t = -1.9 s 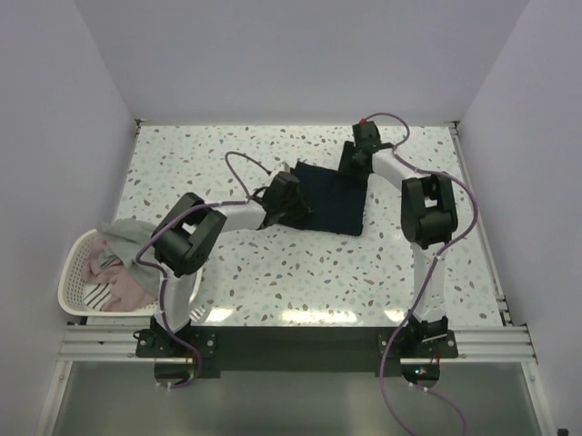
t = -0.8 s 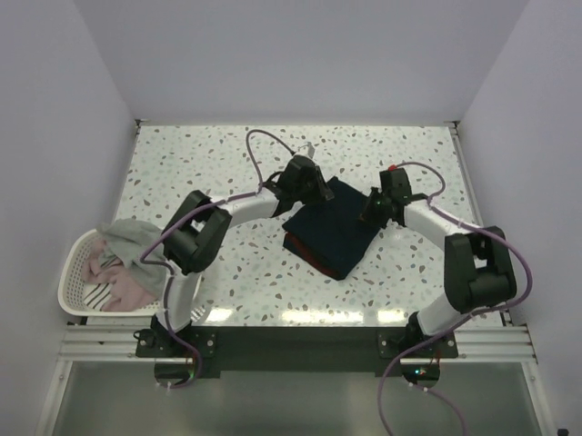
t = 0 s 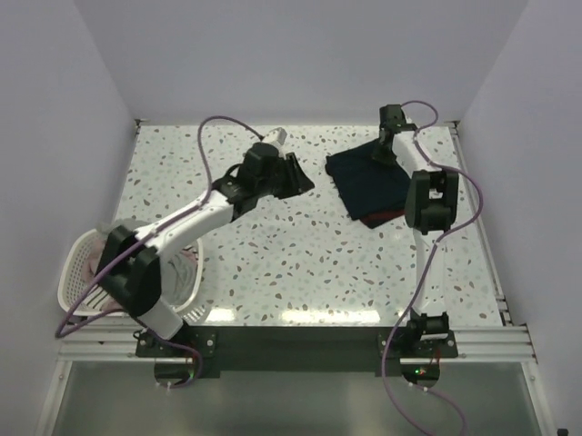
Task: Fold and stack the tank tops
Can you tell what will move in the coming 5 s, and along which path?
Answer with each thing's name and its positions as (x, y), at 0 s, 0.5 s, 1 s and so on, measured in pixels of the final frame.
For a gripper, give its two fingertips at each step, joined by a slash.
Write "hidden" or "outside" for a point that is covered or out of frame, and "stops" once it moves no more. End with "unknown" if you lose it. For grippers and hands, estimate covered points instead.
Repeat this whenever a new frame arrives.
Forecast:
folded navy and red tank tops: (374, 182) (405, 167) (418, 158) (424, 155) stops
gray tank top: (151, 258) (151, 258) (151, 258) (151, 258) (151, 258) (151, 258) (151, 258) (151, 258) (160, 226) (233, 191) (284, 214)
robot's left gripper: (304, 188)/(313, 186) (287, 204)/(297, 204) (285, 209)/(294, 209) (284, 210)/(293, 209) (281, 208)/(292, 208) (260, 204)/(273, 203) (186, 228)/(205, 214) (150, 254)/(164, 235) (139, 180)/(139, 180) (264, 110)/(265, 110) (298, 249)/(308, 250)
robot's right gripper: (380, 164)/(383, 165) (415, 151)/(421, 154) (429, 142)/(437, 146) (435, 134)/(447, 140) (422, 124)/(441, 135) (363, 138)/(388, 148) (296, 239)/(321, 235) (297, 253)/(322, 249) (298, 249)/(324, 244) (328, 189)/(359, 191) (347, 217)/(377, 221)

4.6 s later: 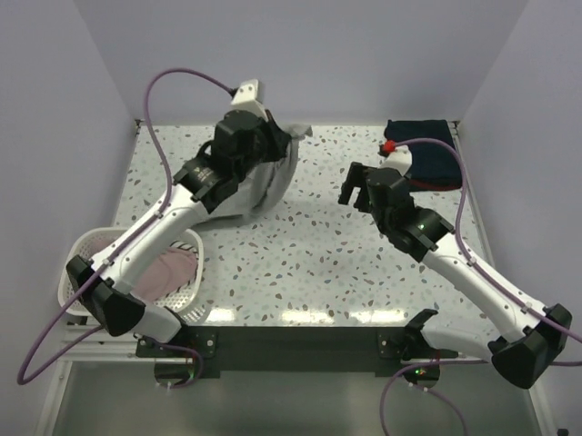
gray tank top: (255, 182) (284, 214) (284, 214) (284, 214) (285, 215) (288, 216) (290, 210) (300, 163) (304, 92) (309, 179) (311, 201)
robot's left gripper: (287, 136)/(288, 136) (291, 268)/(305, 271) (268, 232)/(285, 229) (274, 236)/(287, 233) (284, 227)/(284, 227) (258, 221)/(258, 221) (225, 207)/(225, 207) (236, 144)/(236, 144) (214, 5)/(214, 5) (250, 208)/(253, 208) (241, 230)/(250, 226)
robot's right gripper: (343, 186)/(374, 191) (344, 224)/(374, 227) (322, 236)/(348, 238) (309, 225)/(332, 228) (321, 223)/(321, 223) (360, 219)/(360, 219) (385, 201)/(385, 201) (403, 95)/(403, 95) (438, 7)/(438, 7) (397, 201)/(398, 202) (389, 237)/(405, 248)

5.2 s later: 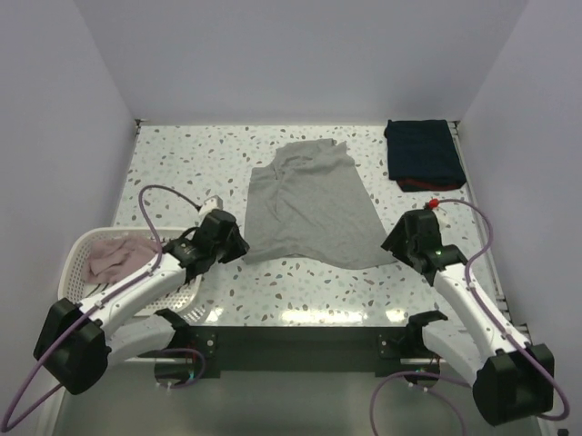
robot's left gripper: (240, 249)/(247, 246) (238, 266)/(245, 263) (245, 263)/(252, 261) (249, 252)/(254, 252) (251, 238)/(252, 238) (250, 237)/(250, 236) (254, 243)/(254, 243) (246, 284)/(253, 281) (250, 293)/(260, 288) (259, 297)/(271, 293) (265, 292)/(266, 292)
robot's right gripper: (385, 243)/(402, 253) (384, 241)/(401, 250) (384, 240)/(400, 249) (384, 243)/(401, 252) (385, 246)/(402, 255) (389, 256)/(395, 259) (402, 233)/(402, 233) (409, 233)/(409, 233) (405, 239)/(405, 239) (402, 241)/(402, 241) (399, 241)/(399, 241)

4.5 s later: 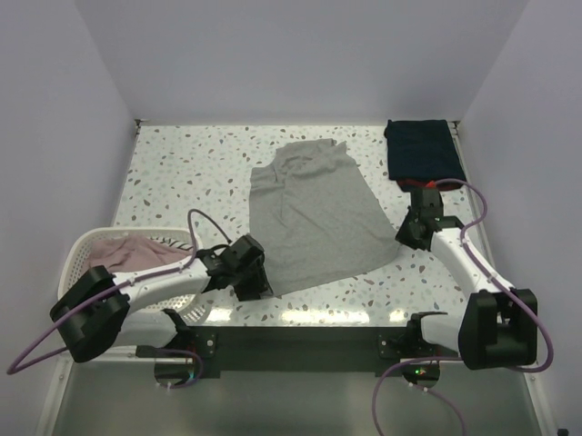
gray tank top: (314, 219) (314, 211) (318, 194) (332, 154) (328, 163) (309, 100) (296, 37) (302, 161) (301, 202) (301, 202) (302, 207)
robot's left gripper: (259, 297)/(271, 292) (265, 292)/(266, 292) (254, 209)/(254, 209) (184, 105)/(184, 105) (184, 47)/(184, 47) (248, 27)/(248, 27) outside (222, 177)/(222, 177) (225, 230)/(225, 230) (226, 226)/(226, 226) (226, 271)/(226, 271)
robot's right gripper: (402, 240)/(402, 240) (399, 241)/(399, 241) (409, 191)/(409, 191) (523, 100)/(523, 100) (506, 60)/(506, 60) (393, 41)/(393, 41) outside (392, 192)/(392, 192) (395, 228)/(395, 228) (397, 219)/(397, 219) (402, 269)/(402, 269)

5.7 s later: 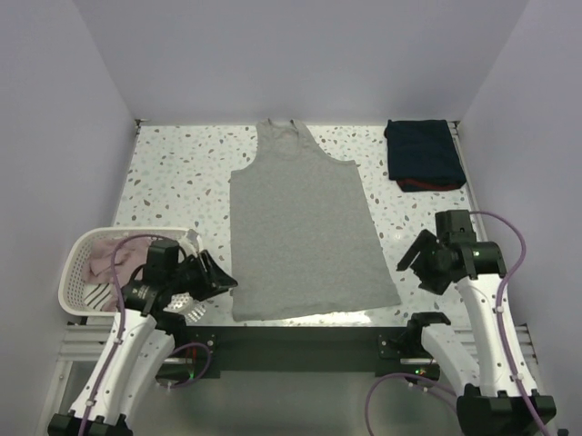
robot's left gripper: (228, 288)/(236, 283) (225, 195)/(234, 189) (203, 164)/(212, 158) (206, 168)/(215, 162) (207, 171)/(215, 165) (208, 172)/(216, 166) (210, 173)/(218, 168) (211, 184)/(219, 178) (224, 179)/(233, 174) (228, 177)/(233, 175) (231, 175)/(231, 175)
robot's right gripper: (399, 269)/(419, 284) (339, 266)/(355, 270) (247, 306)/(250, 305) (231, 320)/(234, 319) (231, 316)/(234, 314) (232, 314)/(236, 312) (233, 315)/(239, 311) (246, 314)/(246, 314) (242, 303)/(242, 303) (247, 308)/(247, 308) (246, 308)/(246, 308)

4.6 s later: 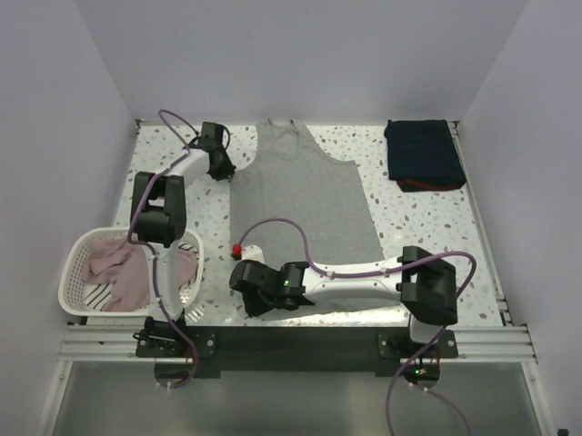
robot's left gripper: (228, 177)/(232, 175) (231, 175)/(231, 175) (216, 167)/(216, 167) (227, 174)/(233, 171) (227, 179)/(233, 176) (226, 179)/(231, 177) (228, 179)/(228, 179) (224, 163)/(224, 163) (250, 159)/(250, 159) (268, 167)/(268, 167) (273, 164)/(273, 164)
robot's right gripper: (247, 309)/(247, 309) (247, 308)/(247, 308) (231, 313)/(231, 313) (241, 318)/(241, 318) (247, 316)/(247, 316) (248, 316)/(248, 316) (248, 315)/(248, 315) (239, 307)/(239, 307) (271, 305)/(271, 305) (292, 306)/(292, 306) (296, 309)/(296, 309)

